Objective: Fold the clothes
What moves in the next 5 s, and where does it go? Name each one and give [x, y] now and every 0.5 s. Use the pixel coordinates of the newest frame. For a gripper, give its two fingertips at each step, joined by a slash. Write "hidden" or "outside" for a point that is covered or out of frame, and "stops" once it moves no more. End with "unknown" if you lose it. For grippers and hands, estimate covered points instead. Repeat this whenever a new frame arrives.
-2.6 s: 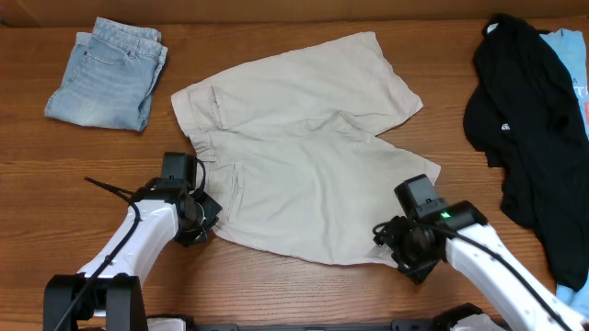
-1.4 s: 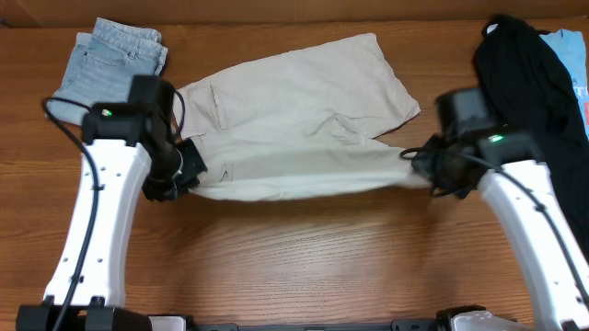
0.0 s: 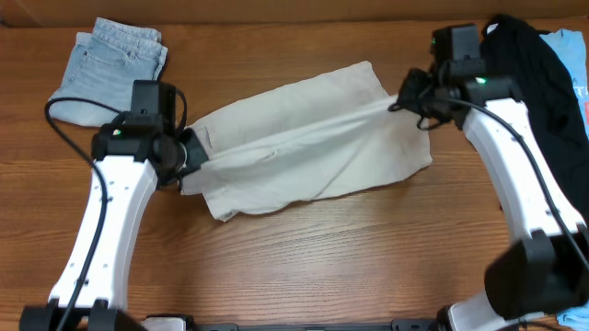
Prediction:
beige shorts: [306, 148] [299, 140] [298, 138] [298, 138] [298, 138] [298, 138] [307, 143] [323, 153] [326, 154] [326, 154] [320, 155]
robot's left gripper: [188, 164]/[190, 163] [183, 126]/[190, 122] [150, 124]/[189, 100] [151, 133]/[195, 115] [159, 142]/[202, 125] [160, 141]/[202, 125] [160, 141]/[203, 125] [170, 138]/[212, 123] [194, 116]/[231, 108] [216, 131]/[243, 127] [233, 128]/[234, 128]
robot's right gripper: [410, 98]/[411, 98] [382, 69]/[387, 71] [382, 83]/[419, 94] [393, 115]/[426, 121] [387, 132]/[415, 137] [400, 133]/[409, 136] [425, 160]/[425, 160] [442, 170]/[449, 176] [437, 127]/[462, 142] [437, 126]/[462, 140] [437, 123]/[463, 137]

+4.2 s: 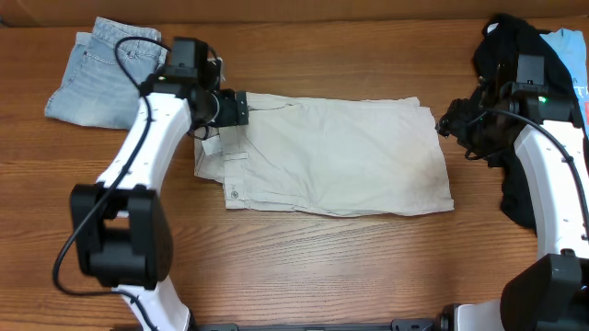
beige shorts: [326, 154] [326, 154] [317, 155] [318, 163] [318, 179] [318, 188] [317, 188] [309, 190] [304, 189] [303, 188] [304, 177]
robot's left gripper: [210, 118]/[246, 113] [225, 131]/[239, 129] [231, 128]/[231, 128] [269, 187]/[269, 187] [251, 220]/[252, 220] [240, 194]/[240, 194] [221, 193]/[221, 193] [173, 192]/[209, 178] [149, 152]/[178, 142] [219, 182]/[220, 182] [227, 162]/[227, 162]
robot's right gripper: [437, 127]/[462, 142] [437, 124]/[462, 138] [437, 123]/[462, 137] [437, 127]/[462, 141] [436, 125]/[462, 137] [408, 117]/[433, 123] [373, 126]/[401, 130] [379, 132]/[409, 139] [373, 140]/[398, 145] [377, 143]/[394, 147] [377, 145]/[394, 149]

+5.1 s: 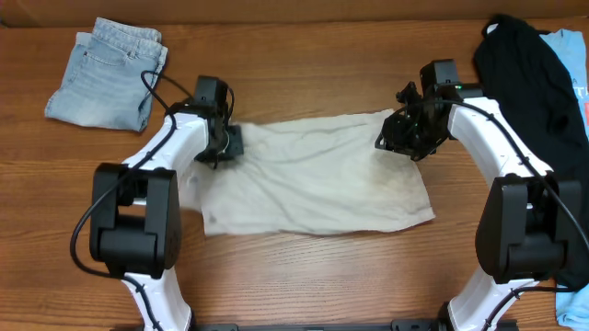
beige shorts: [304, 175] [304, 165] [303, 165] [303, 165] [311, 166] [350, 172] [342, 171] [293, 153] [272, 145] [283, 145] [305, 146]
robot's left gripper: [230, 148]/[230, 148] [219, 138]/[228, 137] [173, 142]/[192, 140] [165, 155]/[197, 148] [182, 157]/[210, 153] [247, 170]/[248, 169] [239, 161]/[239, 160] [201, 123]/[202, 122] [204, 106]/[205, 105] [244, 102]/[245, 102] [309, 103]/[310, 103]
robot's right gripper: [377, 146]/[394, 149] [375, 139]/[388, 142] [378, 140]/[383, 141] [369, 139]/[391, 144] [369, 140]/[391, 146] [370, 140]/[391, 145] [370, 140]/[386, 145] [373, 138]/[373, 138] [364, 157]/[364, 157] [362, 152]/[362, 152] [361, 153]/[361, 153]

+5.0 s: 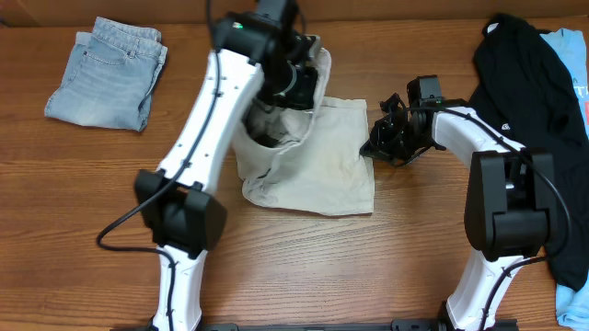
beige shorts: [307, 146] [311, 148] [314, 151] [315, 151] [315, 151] [315, 151] [301, 149] [253, 141] [241, 136] [241, 136] [239, 132]
robot's left gripper: [312, 103]/[314, 104] [344, 119]/[355, 119] [354, 123]/[393, 124] [309, 43]/[360, 53] [268, 81]/[291, 87] [294, 156]/[294, 156] [292, 182]/[292, 182] [201, 138]/[201, 139] [227, 86]/[260, 109] [249, 123]/[278, 150] [267, 152]/[291, 180]
robot's right gripper: [361, 153]/[361, 153] [384, 126]/[384, 126] [396, 116]/[407, 123] [379, 111]/[409, 123] [363, 125]/[392, 135] [404, 113]/[432, 130] stops

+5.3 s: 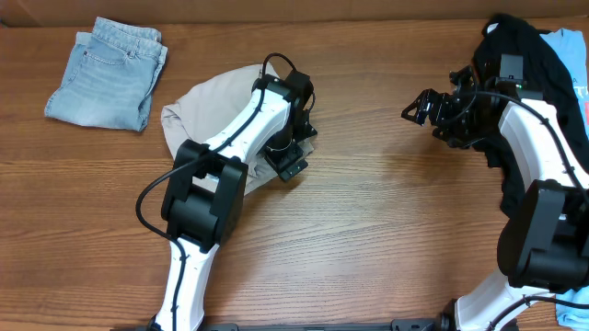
beige shorts: [237, 130] [238, 110] [238, 90] [238, 70] [147, 60] [57, 50] [58, 58] [95, 70] [105, 71] stops
robot's left gripper: [261, 150]/[287, 178] [262, 150]/[263, 151] [245, 127]/[246, 128] [219, 38]/[221, 39] [71, 13]/[73, 13] outside [58, 36]/[60, 37] [120, 27]/[165, 39] outside/[195, 10] outside outside
robot's right gripper: [403, 115]/[433, 132] [403, 116]/[434, 132] [404, 115]/[434, 132] [404, 116]/[434, 133] [403, 122]/[434, 139] [392, 125]/[423, 142] [391, 125]/[422, 141] [391, 124]/[422, 140] [416, 82]/[455, 98] [465, 43]/[518, 48] [474, 51]/[531, 53]

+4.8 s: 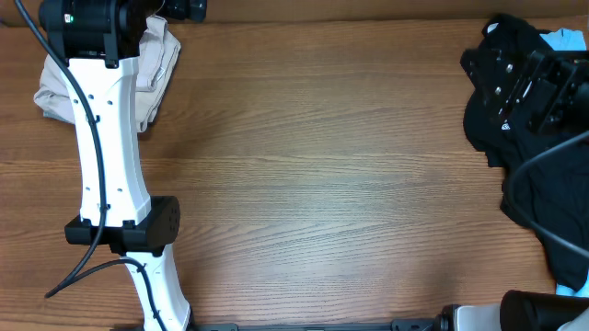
robot's left gripper: outside outside outside outside outside outside outside outside/[207, 5] [144, 93]/[201, 98] [150, 185]/[201, 184] [147, 197]/[197, 194]
robot's right gripper: [465, 59]/[516, 57] [481, 14]/[553, 14] [418, 127]/[471, 117] [400, 192]/[445, 181] [402, 194]/[448, 184] stops

